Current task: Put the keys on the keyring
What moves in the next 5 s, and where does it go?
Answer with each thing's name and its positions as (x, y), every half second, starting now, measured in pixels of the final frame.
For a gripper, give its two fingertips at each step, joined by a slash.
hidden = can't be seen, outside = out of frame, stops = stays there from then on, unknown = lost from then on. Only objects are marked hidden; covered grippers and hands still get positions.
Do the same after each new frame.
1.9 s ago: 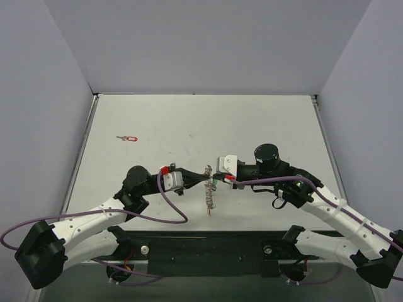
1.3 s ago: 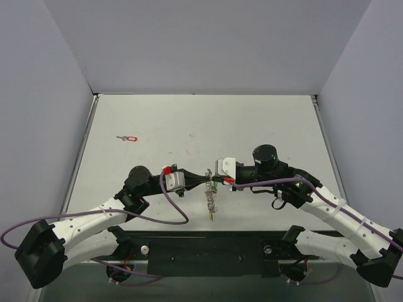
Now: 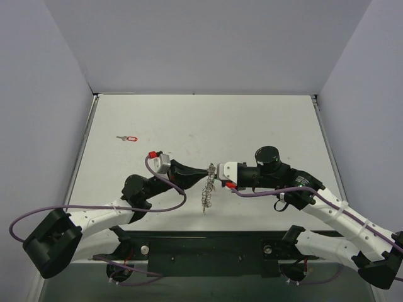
large metal keyring with small rings and yellow key: (208, 186) (214, 187) (219, 188) (217, 182) (221, 180) (225, 182) (225, 180) (224, 182) (223, 184) (228, 188) (237, 196)
key with green tag: (215, 181) (218, 182) (222, 182) (222, 179) (227, 175) (230, 177) (230, 177) (230, 177) (229, 178) (233, 180) (245, 187)
robot's left gripper: (207, 171)/(207, 171) (205, 166)/(205, 166) (213, 172)/(213, 172) (219, 169)/(219, 169) (222, 165)/(222, 165) (225, 166)/(225, 166) (225, 166)/(225, 166) (225, 167)/(225, 167) (224, 166)/(224, 166) (213, 160)/(214, 164) (218, 164)/(221, 175)
robot's right gripper: (215, 177)/(215, 175) (218, 184)/(218, 178) (227, 167)/(230, 153) (243, 154)/(249, 146) (236, 174)/(237, 168) (228, 167)/(229, 161) (227, 168)/(228, 164) (226, 168)/(226, 166) (226, 168)/(227, 166) (230, 172)/(230, 171) (243, 183)/(242, 181)

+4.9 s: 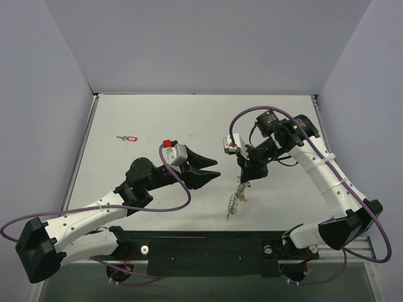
large metal keyring with small rings and yellow key: (237, 197) (240, 193) (241, 194) (239, 193) (239, 192) (239, 194) (238, 194) (235, 187) (229, 187) (231, 183) (231, 182)
key with green tag: (244, 186) (246, 189) (245, 189) (244, 189) (244, 188) (244, 189) (241, 189) (238, 182) (236, 180) (235, 177) (234, 177)
robot's left gripper: (217, 162)/(220, 173) (232, 178)/(234, 185) (239, 180)/(240, 186) (241, 178)/(241, 183) (241, 180)/(242, 183) (242, 182)/(242, 182) (236, 185)/(236, 185) (234, 175)/(234, 175) (233, 173)/(233, 173) (232, 171)/(232, 171) (229, 169)/(229, 169)
robot's right gripper: (241, 182)/(241, 180) (243, 183)/(243, 181) (243, 182)/(243, 180) (242, 182)/(242, 180) (243, 182)/(242, 180) (243, 182)/(242, 180) (249, 184)/(249, 174) (238, 174)/(239, 169) (237, 169)/(239, 165) (236, 169)/(237, 168) (236, 171)/(236, 170)

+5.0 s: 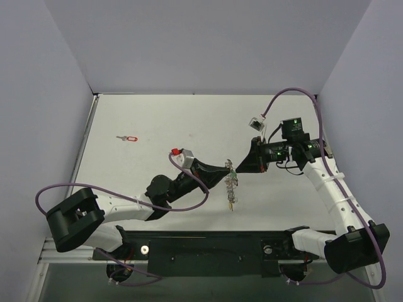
large metal keyring with small rings and yellow key: (231, 182) (231, 184) (229, 186) (230, 188) (232, 189) (233, 189) (230, 193) (233, 203) stops
key with green tag: (234, 177) (234, 178) (234, 180) (235, 183) (237, 184) (238, 184) (236, 188) (240, 196) stops
robot's left gripper: (229, 169)/(229, 169) (229, 170)/(229, 170) (231, 174)/(231, 174) (231, 175)/(231, 175) (232, 176)/(232, 176) (233, 177)/(233, 177) (224, 167)/(225, 170) (227, 171)/(227, 179) (236, 184)/(236, 193) (239, 186)/(239, 193) (239, 185)/(239, 191)
robot's right gripper: (236, 170)/(236, 170) (238, 171)/(240, 167) (237, 180)/(237, 174) (235, 179)/(235, 175) (234, 179)/(234, 176) (234, 178)/(234, 177) (236, 182)/(236, 180) (240, 190)/(240, 188) stops

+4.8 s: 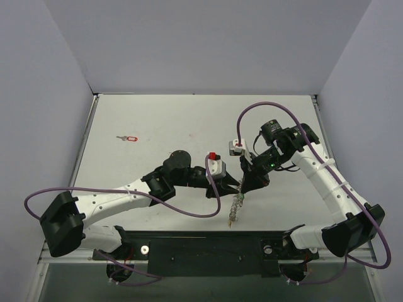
large metal keyring with small rings and yellow key: (237, 202) (236, 203) (237, 203) (236, 199) (233, 194) (232, 191) (231, 190) (231, 190) (229, 188) (228, 184) (226, 184)
key with green tag: (241, 198) (241, 198) (243, 199) (241, 196) (237, 189) (236, 184) (236, 182) (235, 181) (233, 180) (231, 178) (229, 177)
robot's left gripper: (239, 184)/(239, 191) (239, 187)/(240, 191) (241, 189)/(241, 189) (239, 188)/(239, 188) (231, 183)/(231, 183) (231, 175)/(231, 175) (229, 175)/(229, 175) (229, 174)/(229, 174) (228, 173)/(228, 173) (224, 168)/(224, 168) (224, 168)/(224, 168)
robot's right gripper: (241, 192)/(241, 190) (241, 192)/(241, 190) (242, 193)/(242, 191) (242, 192)/(242, 185) (236, 183)/(237, 177) (237, 172)/(238, 168) (236, 172)/(237, 170) (235, 173)/(236, 171) (235, 174)/(235, 173) (231, 172)/(231, 172) (229, 170)/(229, 170)

